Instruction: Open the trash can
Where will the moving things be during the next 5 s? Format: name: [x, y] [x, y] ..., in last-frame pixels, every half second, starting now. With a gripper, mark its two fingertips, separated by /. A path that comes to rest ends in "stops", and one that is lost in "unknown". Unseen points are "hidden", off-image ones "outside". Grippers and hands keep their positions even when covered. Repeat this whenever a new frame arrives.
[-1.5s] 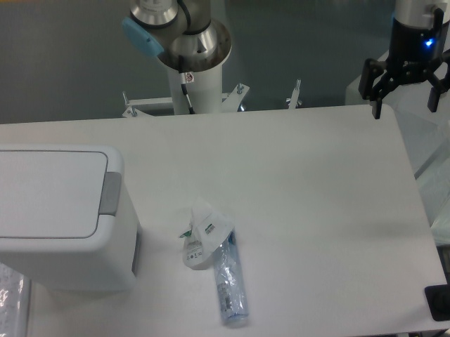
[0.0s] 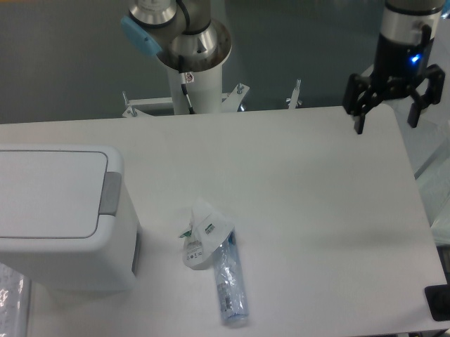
gripper: [401, 135]/[353, 141] [375, 150]/[330, 159] [341, 162]/[300, 174] [291, 169]/[247, 182] [216, 180]/[164, 187] [172, 188]/[118, 190] [166, 196]/[113, 199] [166, 200]/[113, 202] [164, 204]/[110, 206] [165, 207]/[111, 211] [165, 207]/[111, 211]

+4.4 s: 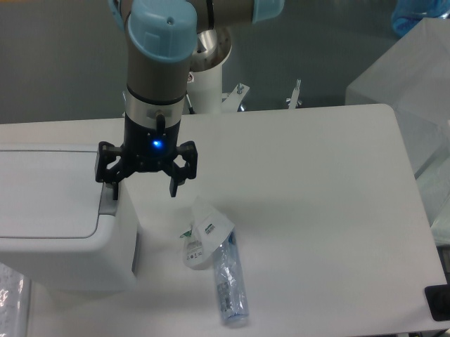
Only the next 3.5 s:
gripper: [165, 207]/[111, 211] [165, 207]/[112, 211] [165, 207]/[112, 211] [165, 208]/[112, 211] [165, 207]/[112, 211] [165, 205]/[111, 209] [324, 170]/[276, 184] [420, 148]/[367, 159]

